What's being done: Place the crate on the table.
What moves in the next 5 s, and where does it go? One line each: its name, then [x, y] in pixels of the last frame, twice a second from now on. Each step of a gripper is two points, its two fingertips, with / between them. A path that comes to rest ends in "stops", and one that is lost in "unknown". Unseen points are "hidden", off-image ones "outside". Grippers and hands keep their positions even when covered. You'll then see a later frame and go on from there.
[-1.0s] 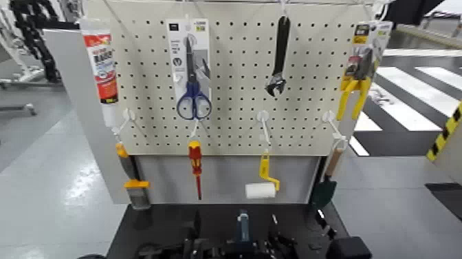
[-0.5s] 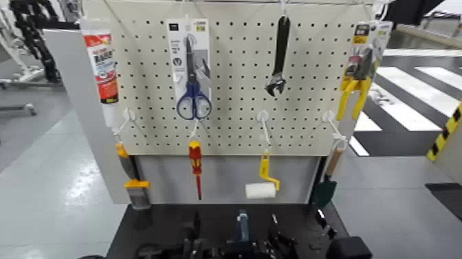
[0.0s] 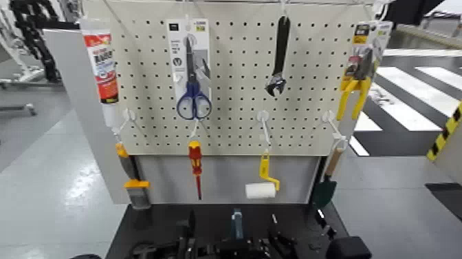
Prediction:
blue-gray crate with handle: [240, 258] [230, 256] [221, 256] [215, 253] stops
left gripper: [258, 242]/[260, 254] [249, 234]/[252, 246] [239, 224]/[242, 236] [233, 215]/[238, 229] [229, 209]/[234, 225] [228, 207]/[233, 223] [228, 206]/[233, 221] [228, 209]/[232, 224] [228, 211]/[232, 224] [229, 206]/[236, 213] [222, 199]/[230, 205]

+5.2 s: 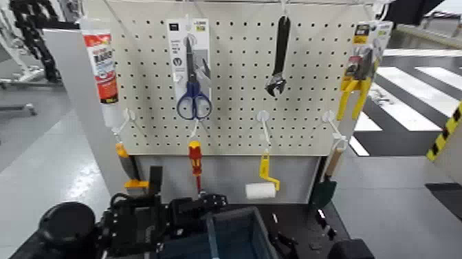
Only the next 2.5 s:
left gripper: [219, 197]/[226, 202] [202, 194]/[213, 204] [173, 204]/[197, 205] [133, 201]/[174, 209] [116, 208]/[163, 224] [111, 216]/[160, 221]

